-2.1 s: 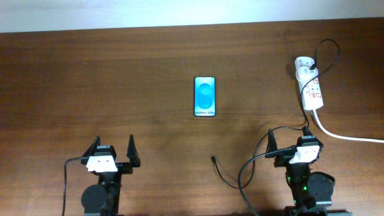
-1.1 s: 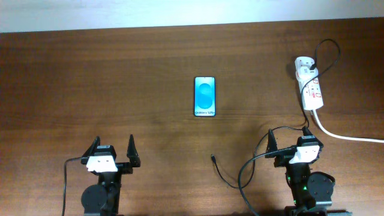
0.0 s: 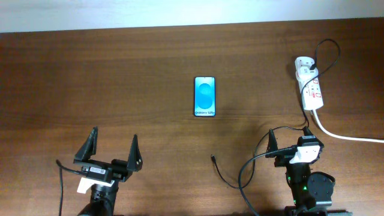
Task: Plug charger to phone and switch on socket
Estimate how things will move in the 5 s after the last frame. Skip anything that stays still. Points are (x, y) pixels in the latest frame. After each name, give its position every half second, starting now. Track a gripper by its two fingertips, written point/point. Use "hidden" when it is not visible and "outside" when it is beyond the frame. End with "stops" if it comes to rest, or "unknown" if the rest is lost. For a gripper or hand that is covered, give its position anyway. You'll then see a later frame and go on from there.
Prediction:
blue Galaxy smartphone: (205, 96) (205, 96) (205, 96) (205, 96) (205, 96) (205, 96) (205, 96) (205, 96) (199, 105) stops
robot's left gripper: (96, 127)/(134, 134) (111, 74)/(147, 90) (141, 72)/(172, 79) (156, 85)/(185, 86) (188, 89)/(215, 84) (192, 90)/(217, 88) (191, 94)/(216, 95) (192, 98)/(216, 99) (184, 121)/(208, 123) (184, 108)/(210, 112) (190, 94)/(215, 100)

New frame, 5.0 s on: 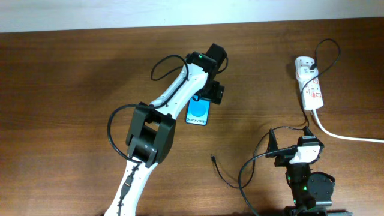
blue Galaxy smartphone: (199, 105) (198, 105) (198, 105) (199, 105) (199, 105) (199, 105) (199, 104) (202, 98) (201, 102) (194, 83) (190, 65)
robot's left gripper: (190, 94)/(215, 100) (187, 101)/(211, 106) (189, 102)/(213, 108) (189, 102)/(212, 107) (188, 101)/(211, 107) (188, 102)/(212, 107) (190, 102)/(210, 106) (193, 95)/(213, 99) (194, 106)/(214, 108) (192, 88)/(204, 72) (189, 71)/(190, 50)

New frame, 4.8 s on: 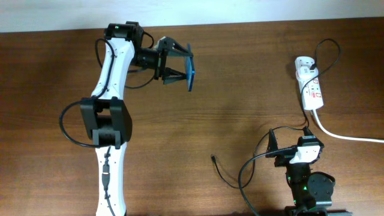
blue Galaxy smartphone: (190, 67) (188, 63) (185, 62) (185, 62) (185, 62) (185, 62) (185, 62) hidden hidden (191, 55) (210, 58)
robot's left gripper: (188, 74)/(192, 53) (189, 71)/(190, 49) (185, 69)/(185, 47) (185, 69)/(185, 47) (185, 69)/(185, 47) (185, 69)/(185, 47) (185, 69)/(185, 47) (185, 69)/(185, 46) (184, 69)/(184, 45) (185, 70)/(183, 40) (181, 56)/(180, 33)
robot's right gripper: (272, 130)/(304, 127) (272, 130)/(304, 127) (272, 130)/(303, 127) (272, 130)/(303, 127) (254, 137)/(283, 121) (250, 109)/(271, 92) (165, 79)/(198, 70) (177, 71)/(195, 67) (184, 67)/(186, 67) (188, 61)/(189, 61) (212, 57)/(213, 57)

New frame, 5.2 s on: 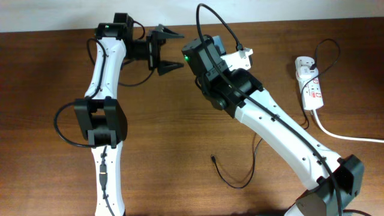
blue Galaxy smartphone: (218, 59) hidden hidden hidden hidden hidden hidden (137, 41) (125, 40) (112, 41) (120, 44)
robot's left gripper: (183, 63)/(182, 36) (184, 65)/(183, 42) (184, 61)/(183, 46) (183, 61)/(184, 49) (186, 57)/(186, 51) (184, 59)/(184, 58) (167, 49)/(167, 49) (144, 44)/(144, 44) (128, 42)/(128, 42) (112, 40)/(112, 40) (122, 47)/(123, 47)
robot's right gripper: (209, 56)/(209, 56) (196, 55)/(196, 55) (186, 61)/(187, 62) (187, 61)/(187, 62) (186, 61)/(186, 62) (179, 42)/(202, 64) (257, 66)/(282, 86) (253, 78)/(283, 90) (229, 105)/(259, 110) (217, 124)/(247, 125) (205, 167)/(225, 158)

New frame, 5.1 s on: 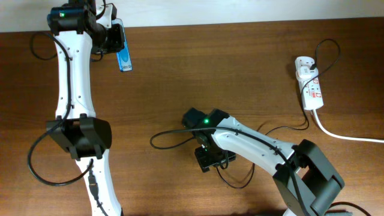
blue Galaxy smartphone: (122, 45) (122, 45) (122, 46) (126, 44) (146, 31) (166, 24) (173, 25) (168, 24) stops
black charger cable: (283, 124) (283, 124) (283, 124) (282, 120) (273, 103) (265, 90) (261, 87) (260, 86) stops
robot's left gripper: (123, 47)/(123, 47) (123, 48)/(123, 48) (123, 48)/(123, 48) (123, 48)/(123, 48) (149, 37)/(149, 37) (160, 23)/(160, 23) (176, 27)/(176, 27) (170, 25)/(170, 25) stops
robot's right gripper: (207, 169)/(223, 162) (213, 168)/(223, 164) (214, 167)/(220, 164) (217, 164)/(219, 163) (197, 128)/(197, 128) (181, 83)/(181, 83) (185, 73)/(185, 72) (182, 71)/(183, 71) (181, 70)/(181, 70) stops

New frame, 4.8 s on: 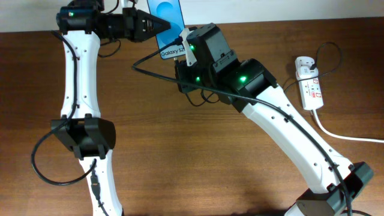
blue Galaxy smartphone: (167, 24) (166, 23) (166, 23) (166, 23) (166, 23) (167, 23) (166, 21) (163, 20) (162, 20) (165, 21) (162, 32)
robot's right gripper: (179, 70)/(179, 70) (178, 68)/(179, 68) (179, 68)/(179, 68) (180, 69)/(180, 68) (178, 69)/(178, 69) (180, 69)/(181, 69) (179, 67)/(179, 67) (177, 65)/(177, 65) (175, 62)/(175, 62) (174, 62)/(175, 62) (181, 69)/(213, 64)

